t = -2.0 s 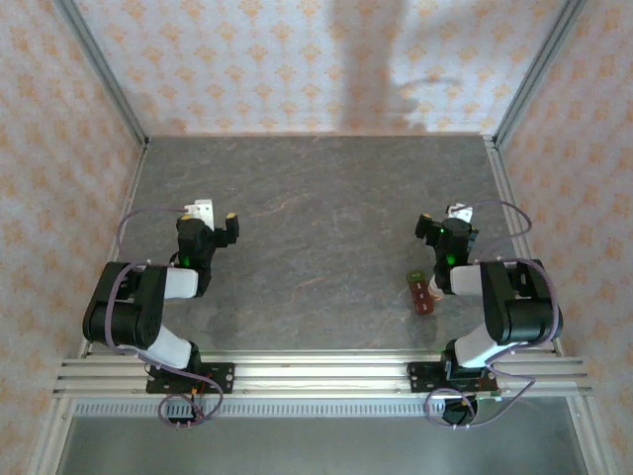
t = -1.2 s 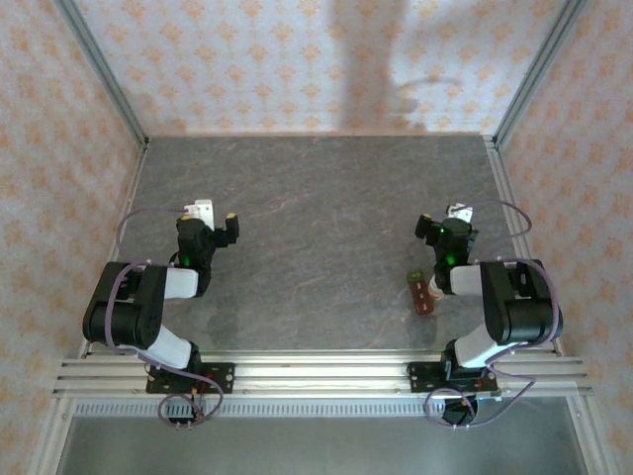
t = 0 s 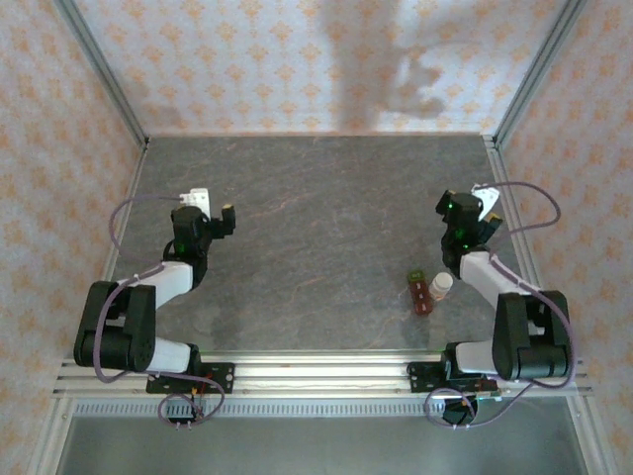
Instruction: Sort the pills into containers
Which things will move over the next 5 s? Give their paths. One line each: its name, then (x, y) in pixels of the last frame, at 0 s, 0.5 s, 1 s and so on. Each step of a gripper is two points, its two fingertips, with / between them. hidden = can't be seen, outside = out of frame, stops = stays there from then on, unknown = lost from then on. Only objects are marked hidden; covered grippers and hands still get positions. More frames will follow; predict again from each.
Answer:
red and green pill organizer: (420, 293) (420, 293) (420, 293) hidden hidden hidden hidden hidden hidden hidden (376, 254)
robot's left gripper: (190, 208)/(225, 207) (190, 175)/(227, 169) (228, 203)/(264, 201) (231, 207)/(266, 205) (231, 209)/(266, 208) (231, 210)/(266, 208) stops
robot's right gripper: (456, 196)/(489, 214) (450, 166)/(481, 188) (393, 260)/(422, 273) (397, 293)/(429, 306) (399, 294)/(433, 309) (399, 296)/(432, 311) (392, 291)/(426, 305) (364, 274)/(397, 286) (376, 282)/(409, 294) (381, 268)/(414, 281) (363, 253)/(395, 263)

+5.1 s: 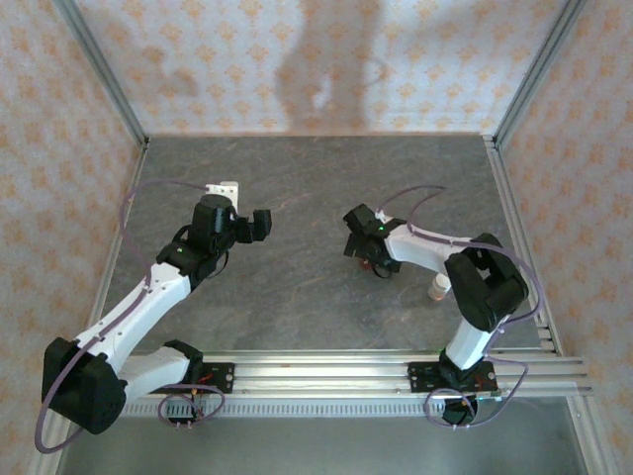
red and green pill organizer: (376, 254) hidden (336, 243) (330, 244) (323, 245) (317, 245) (311, 245) (310, 245) (308, 242) (305, 230) (299, 224)
robot's left gripper: (227, 212)/(263, 212) (226, 213)/(263, 213) (206, 212)/(243, 209) (206, 221)/(243, 219) (209, 223)/(246, 220) (219, 226)/(252, 218) (222, 223)/(254, 215) (223, 224)/(254, 216) (223, 225)/(255, 216) (245, 210)/(265, 192) (263, 207)/(277, 187)
robot's right gripper: (357, 250)/(389, 260) (301, 247)/(333, 252) (331, 219)/(361, 230) (326, 227)/(356, 237) (304, 239)/(334, 248) (309, 240)/(339, 236) (306, 255)/(329, 245) (307, 253)/(327, 244) (311, 253)/(320, 249) (304, 240)/(313, 238) (298, 239)/(308, 238)

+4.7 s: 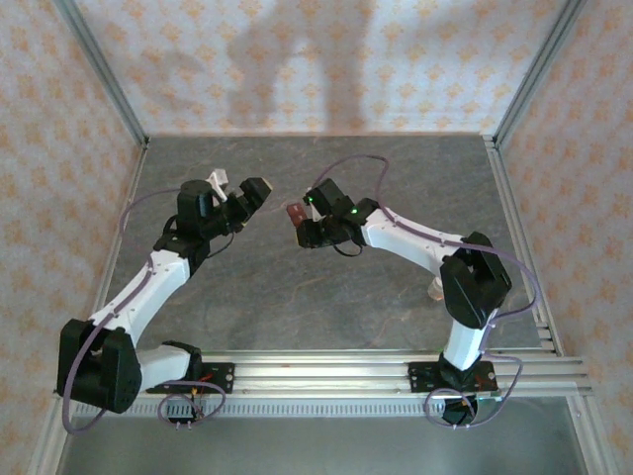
red and green pill organizer: (303, 224) (297, 225) (292, 225) stops
robot's left gripper: (254, 207)/(269, 187) (268, 211)/(282, 191) (271, 211)/(284, 191) (275, 214)/(288, 194) (278, 212)/(290, 192) (279, 210)/(292, 190) (270, 210)/(284, 189) (274, 211)/(289, 189) (274, 209)/(289, 188) (270, 210)/(286, 189) (274, 213)/(291, 192)
robot's right gripper: (303, 238)/(312, 237) (292, 238)/(301, 237) (291, 240)/(300, 239) stops

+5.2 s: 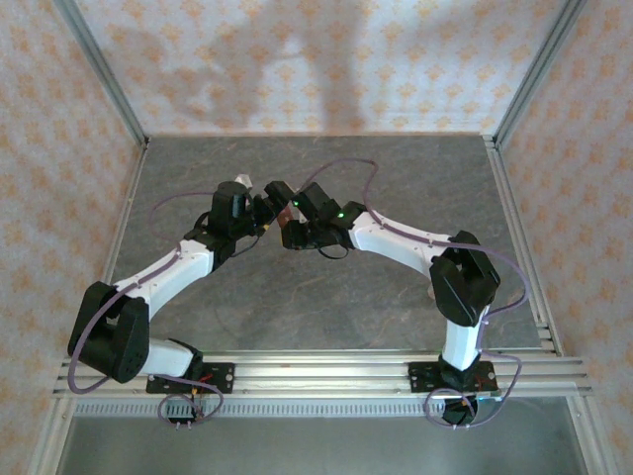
red and green pill organizer: (289, 225) (290, 227) (291, 229) (292, 231) (293, 233) stops
robot's left gripper: (274, 212)/(291, 191) (277, 211)/(294, 190) (282, 211)/(297, 189) (274, 201)/(289, 179) (262, 213)/(278, 191) (273, 221)/(290, 199) (278, 223)/(295, 202) (280, 219)/(297, 198) (280, 219)/(297, 197) (282, 217)/(299, 195) (275, 221)/(295, 201)
robot's right gripper: (287, 240)/(297, 240) (288, 242)/(298, 242) (289, 243)/(299, 243) (293, 248)/(303, 246) (302, 253)/(311, 251) (296, 250)/(306, 249) stops

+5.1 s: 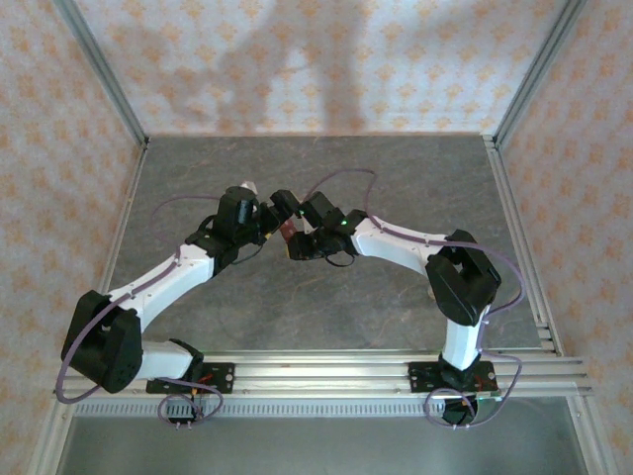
red and green pill organizer: (293, 237) (294, 238) (296, 241) (304, 250) (312, 258) stops
robot's left gripper: (275, 222)/(295, 201) (276, 223)/(297, 202) (276, 223)/(296, 201) (241, 210)/(257, 185) (241, 224)/(258, 200) stops
robot's right gripper: (293, 252)/(302, 251) (295, 254)/(304, 252) (295, 254)/(304, 253) (306, 262)/(315, 259) (316, 270)/(325, 266) (311, 272)/(327, 264) (309, 270)/(327, 262) (309, 268)/(327, 261) (308, 268)/(327, 261) (306, 259)/(327, 251) (308, 261)/(324, 255)

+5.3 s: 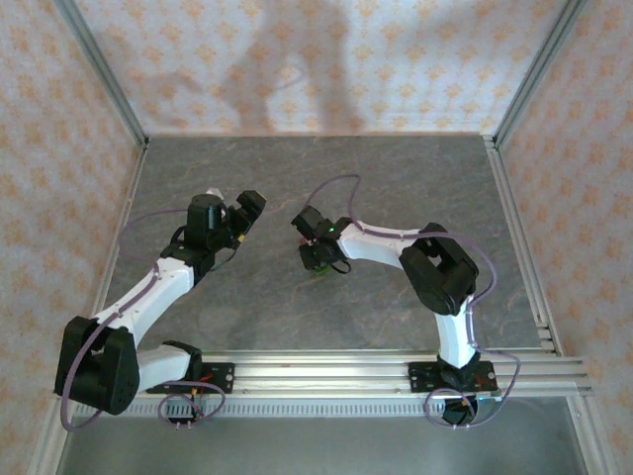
red and green pill organizer: (314, 256) (300, 244) (294, 241) (292, 238) (292, 237) (293, 238) (293, 241) (294, 243) (294, 239) stops
robot's left gripper: (246, 224)/(262, 200) (265, 223)/(277, 198) (272, 223)/(284, 198) (276, 224)/(288, 199) (278, 222)/(290, 198) (279, 220)/(291, 195) (283, 218)/(293, 192) (276, 218)/(290, 193) (274, 225)/(291, 201) stops
robot's right gripper: (310, 259)/(320, 255) (293, 247)/(303, 243) (289, 244)/(299, 242) (286, 242)/(296, 239) (286, 241)/(296, 239) (286, 241)/(296, 239) (286, 243)/(296, 241) (290, 250)/(300, 248) (287, 241)/(297, 239) stops

